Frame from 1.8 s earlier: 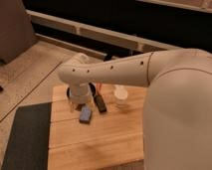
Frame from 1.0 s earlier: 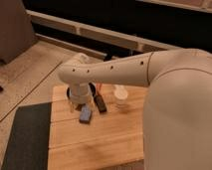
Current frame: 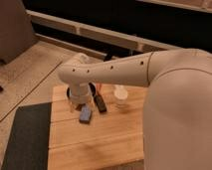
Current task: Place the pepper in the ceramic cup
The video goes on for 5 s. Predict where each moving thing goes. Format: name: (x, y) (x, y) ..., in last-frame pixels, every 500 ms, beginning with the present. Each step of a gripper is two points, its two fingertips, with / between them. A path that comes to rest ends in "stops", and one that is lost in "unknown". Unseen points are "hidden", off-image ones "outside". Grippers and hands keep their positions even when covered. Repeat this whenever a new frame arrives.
robot's right gripper: (74, 111)/(95, 109) (75, 108)/(96, 106) (83, 89)/(102, 88) (86, 85)/(105, 84) (88, 78)/(106, 76) (90, 72)/(107, 70) (90, 72)/(107, 70) (92, 70)/(109, 67) (92, 76)/(107, 74) (94, 79)/(108, 78) (96, 83)/(110, 82)

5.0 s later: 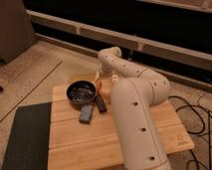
red chili pepper: (99, 87) (99, 87) (99, 87) (99, 87) (99, 88) (100, 88) (99, 76) (100, 64) (106, 68) (113, 71) (119, 80)
robot's right gripper: (96, 83)/(110, 82) (94, 85)/(108, 84) (93, 85)/(107, 84) (93, 86)/(107, 86) (95, 88)/(105, 88) (99, 88)/(101, 88) (98, 74)/(99, 74) (100, 62)/(101, 61) (105, 59)/(107, 59) (112, 67)/(113, 67) (118, 75)/(120, 75)

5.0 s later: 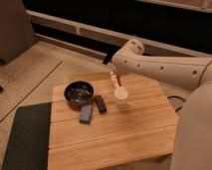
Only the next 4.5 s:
red chili pepper: (119, 80) (123, 86) (123, 86) (124, 87) (126, 88) (120, 89) (120, 91) (120, 92) stops
robot's right gripper: (118, 75)/(120, 75) (122, 80)/(123, 80) (122, 80)/(123, 80) (125, 80)/(126, 80) (124, 81)/(125, 81) (118, 83)/(119, 83) (118, 84)/(119, 85) (116, 86)/(122, 86) (112, 87)/(125, 88) (110, 87)/(126, 88)

